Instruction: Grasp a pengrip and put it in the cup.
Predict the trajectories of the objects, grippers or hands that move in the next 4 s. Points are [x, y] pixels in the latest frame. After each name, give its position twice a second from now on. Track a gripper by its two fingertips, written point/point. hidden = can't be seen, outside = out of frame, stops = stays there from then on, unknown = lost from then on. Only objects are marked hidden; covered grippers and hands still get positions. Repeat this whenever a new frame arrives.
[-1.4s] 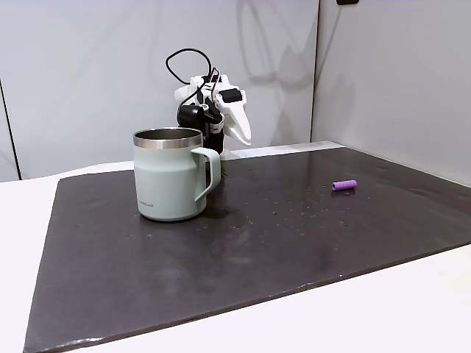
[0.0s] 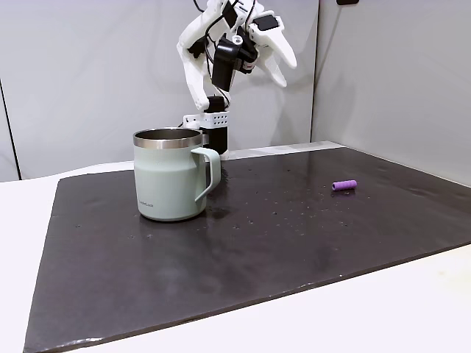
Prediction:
purple pen grip: [344, 185] [344, 185] [344, 185] [344, 185] [343, 184] [342, 110] [271, 87] [219, 83] hidden
white robot gripper: [294, 67]/[285, 86] [320, 114]/[307, 122] [345, 161]/[329, 159] [356, 189]/[337, 183] [346, 189]/[338, 186] [342, 112]/[337, 112] [269, 89]/[269, 90] [190, 86]/[202, 92] [130, 87]/[160, 101]

